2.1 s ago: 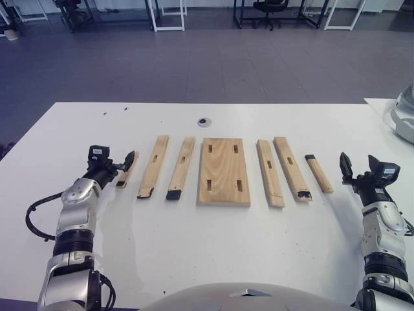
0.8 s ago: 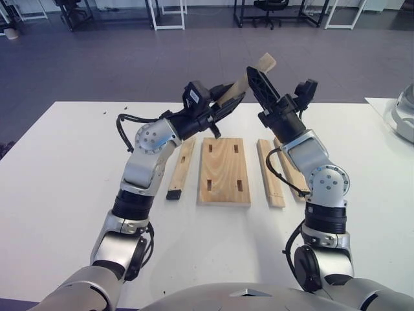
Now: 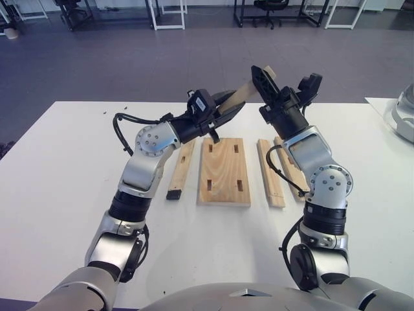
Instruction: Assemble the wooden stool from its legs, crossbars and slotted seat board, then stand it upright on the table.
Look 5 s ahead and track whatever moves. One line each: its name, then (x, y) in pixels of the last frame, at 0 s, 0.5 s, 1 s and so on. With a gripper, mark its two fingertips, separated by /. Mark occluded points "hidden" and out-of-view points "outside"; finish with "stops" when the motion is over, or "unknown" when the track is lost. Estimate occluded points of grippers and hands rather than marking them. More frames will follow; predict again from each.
short wooden crossbar: (246, 91) (291, 152) (288, 149) (287, 150) (283, 151) (284, 151) (284, 152) (280, 124) (262, 122) (237, 127) (207, 134)
plain wooden leg: (270, 173) (270, 173) (270, 171) (273, 171) (275, 171) (276, 171) (277, 172) (266, 137) (244, 130) (216, 132) (182, 141)
left gripper: (236, 91)/(246, 102) (213, 91)/(231, 110) (207, 89)/(226, 106) (207, 90)/(226, 106) (206, 91)/(225, 107) (205, 93)/(223, 109) (204, 95)/(223, 111) (211, 105)/(221, 105) (212, 106)/(220, 103) (201, 107)/(209, 104) (166, 119)/(174, 115)
right gripper: (252, 65)/(263, 70) (298, 133)/(307, 136) (294, 131)/(302, 133) (288, 132)/(297, 135) (277, 140)/(290, 142) (272, 157)/(289, 156) (266, 180)/(288, 176) (266, 153)/(283, 143) (252, 148)/(266, 135) (242, 153)/(256, 138) (254, 168)/(269, 152)

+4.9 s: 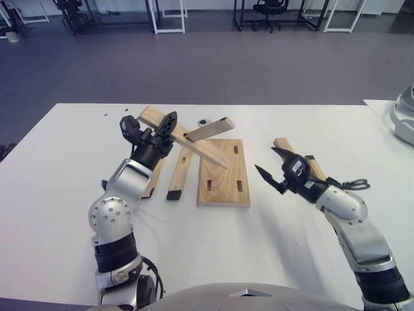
short wooden crossbar: (210, 130) (199, 147) (213, 158) (227, 161) (241, 169) (244, 171) (244, 171) (245, 171) (247, 172) stops
wooden leg with black end: (181, 168) (181, 168) (183, 169) (182, 169) (181, 168) (181, 168) (182, 166) (188, 155) (242, 76) (260, 66) (275, 97)
slotted wooden seat board: (224, 172) (223, 172) (224, 176) (228, 173) (236, 178) (237, 178) stops
plain wooden leg: (184, 137) (173, 155) (182, 153) (196, 147) (208, 157) (208, 161) (208, 161) (209, 161) (211, 162) stops
left gripper: (168, 115)/(176, 111) (159, 132)/(166, 129) (173, 130)/(184, 128) (190, 126)/(205, 125) (199, 99)/(219, 101) (168, 55)/(196, 58) (171, 164)/(194, 168) (175, 163)/(191, 166) (209, 96)/(225, 108) (222, 82)/(237, 99) (218, 96)/(231, 118)
right gripper: (255, 165)/(271, 148) (248, 184)/(262, 168) (234, 187)/(247, 169) (256, 180)/(271, 167) (266, 173)/(284, 163) (282, 145)/(302, 137) (278, 140)/(298, 132) (275, 141)/(296, 133) (293, 30)/(309, 33) (289, 13)/(302, 17) (303, 54)/(316, 59)

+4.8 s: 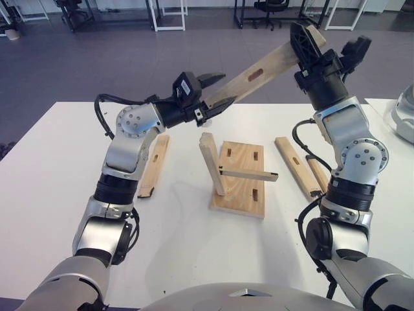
short wooden crossbar: (248, 174) (248, 174) (257, 172) (272, 170) (274, 170) (274, 168) (267, 165) (260, 161) (253, 161) (230, 169) (217, 172)
wooden leg with black end: (264, 69) (291, 137) (307, 172) (308, 164) (308, 164) (308, 161) (301, 160) (294, 159) (287, 161) (256, 181) (236, 192)
slotted wooden seat board: (239, 179) (239, 179) (245, 179) (253, 179) (255, 178) (256, 176) (254, 173) (251, 170) (248, 169) (244, 182) (245, 190)
plain wooden leg: (212, 164) (212, 164) (222, 166) (237, 169) (241, 168) (243, 165) (236, 159) (230, 153) (222, 148) (208, 148) (202, 148)
left gripper: (226, 75)/(237, 97) (207, 129)/(221, 150) (205, 162)/(221, 182) (219, 162)/(235, 184) (222, 162)/(238, 182) (225, 154)/(242, 172) (229, 123)/(247, 142) (233, 93)/(253, 112) (182, 66)/(205, 84) (173, 140)/(185, 166) (198, 188)/(202, 214)
right gripper: (292, 23)/(305, 28) (319, 102)/(331, 107) (327, 141)/(339, 145) (316, 131)/(328, 134) (305, 140)/(323, 142) (285, 149)/(312, 149) (289, 127)/(314, 125) (293, 105)/(316, 100) (283, 126)/(302, 117) (280, 149)/(296, 137) (281, 174)/(287, 157)

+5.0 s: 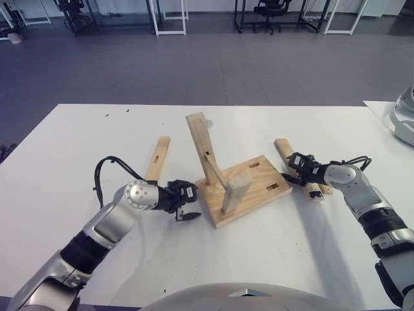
short wooden crossbar: (217, 172) (213, 144) (229, 137) (241, 131) stops
wooden leg with black end: (236, 192) (230, 126) (222, 125) (215, 123) stops
slotted wooden seat board: (245, 190) (236, 192) (233, 188) (231, 185) stops
plain wooden leg: (202, 148) (192, 152) (235, 139) (268, 128) stops
short wooden crossbar with black tip: (318, 174) (314, 172) (316, 173) (318, 174) (319, 173) (301, 152) (224, 68) (220, 69) (179, 106) (139, 144) (140, 144)
left gripper: (198, 188)/(202, 214) (206, 124)/(212, 142) (202, 131)/(210, 151) (198, 136)/(207, 158) (192, 133)/(206, 155) (199, 101)/(216, 116) (224, 24)/(237, 17) (206, 36)/(217, 32) (165, 82)/(174, 80) (124, 127)/(132, 128) (128, 126)/(136, 128)
right gripper: (281, 174)/(287, 157) (257, 218)/(258, 192) (266, 193)/(273, 172) (282, 174)/(294, 160) (316, 180)/(333, 175) (300, 160)/(313, 154) (228, 88)/(242, 71) (233, 89)/(248, 73) (243, 117)/(258, 104) (253, 146)/(268, 134) (253, 146)/(268, 134)

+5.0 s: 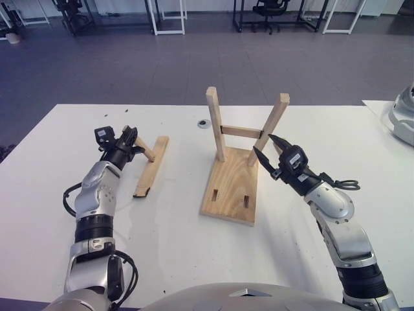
wooden leg with thin black tape: (151, 167) (151, 167) (151, 167) (150, 147) (163, 50) (196, 56) (229, 63) (259, 89) (283, 144) (298, 174) (301, 167)
wooden leg with black end: (217, 123) (217, 123) (217, 123) (217, 123) (217, 123) (217, 123) (217, 123) (217, 123) (217, 123) (219, 123) (225, 123)
slotted wooden seat board: (231, 185) (231, 185) (231, 185) (231, 185) (231, 185) (231, 185) (231, 185) (231, 185) (231, 185) (236, 184) (247, 180)
short wooden crossbar with black tip: (140, 144) (144, 145) (145, 145) (139, 127) (122, 38) (155, 44) (189, 51) (222, 77) (253, 132) (271, 165) (268, 167)
left gripper: (128, 126)/(136, 128) (136, 141)/(148, 139) (140, 161)/(156, 161) (138, 158)/(155, 160) (138, 85)/(159, 92) (165, 87)/(184, 99) (192, 89)/(209, 105) (204, 107)/(218, 127) (194, 150)/(204, 172) (192, 173)/(202, 195) (203, 163)/(215, 185)
right gripper: (253, 146)/(268, 134) (252, 146)/(268, 134) (250, 148)/(265, 136) (254, 139)/(269, 128) (280, 55)/(293, 54) (276, 41)/(289, 42) (272, 27)/(286, 30) (279, 44)/(293, 48) (305, 108)/(317, 112) (317, 144)/(329, 148) (310, 138)/(322, 141)

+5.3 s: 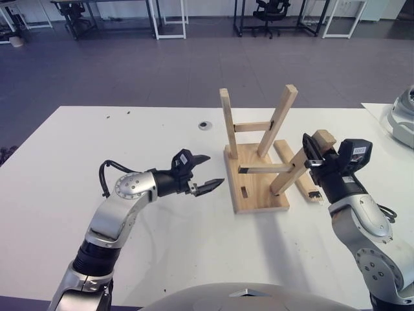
short wooden crossbar: (252, 126) (252, 124) (251, 124) (251, 124) (251, 124) (251, 124) (251, 124) (247, 124) (243, 123) (238, 123) (237, 124)
wooden leg with thin black tape: (302, 163) (305, 160) (304, 161) (304, 161) (304, 161) (304, 161) (303, 161) (286, 164) (272, 165) (259, 165) (259, 165)
wooden leg with black end: (229, 123) (228, 121) (227, 121) (227, 121) (227, 121) (227, 121) (227, 120) (222, 118) (218, 116) (215, 115) (214, 116)
slotted wooden seat board: (255, 178) (255, 176) (254, 176) (254, 176) (254, 176) (254, 176) (254, 176) (243, 176) (235, 175) (228, 174) (228, 175)
plain wooden leg: (278, 121) (277, 118) (277, 117) (277, 117) (277, 117) (277, 117) (277, 117) (272, 119) (269, 120) (264, 121) (263, 122)
wooden leg with torn black tape: (298, 169) (298, 169) (298, 169) (300, 155) (253, 45) (243, 44) (174, 56) (188, 120) (187, 153) (186, 152) (194, 152)
short wooden crossbar with black tip: (265, 168) (267, 167) (267, 167) (267, 167) (267, 167) (267, 167) (265, 166) (248, 166) (236, 164) (224, 162) (224, 162)
left gripper: (210, 157)/(224, 179) (202, 148)/(218, 167) (196, 134)/(213, 151) (198, 108)/(217, 122) (202, 0)/(217, 0) (203, 0)/(217, 0) (152, 12)/(164, 7) (170, 89)/(179, 86) (175, 126)/(183, 123) (174, 128)/(185, 125) (183, 128)/(197, 126)
right gripper: (305, 133)/(318, 137) (304, 142)/(319, 141) (296, 181)/(315, 177) (300, 171)/(318, 167) (267, 82)/(289, 58) (264, 81)/(287, 56) (289, 79)/(322, 46) (273, 161)/(293, 141) (261, 186)/(277, 170) (248, 167)/(267, 147) (234, 106)/(262, 86)

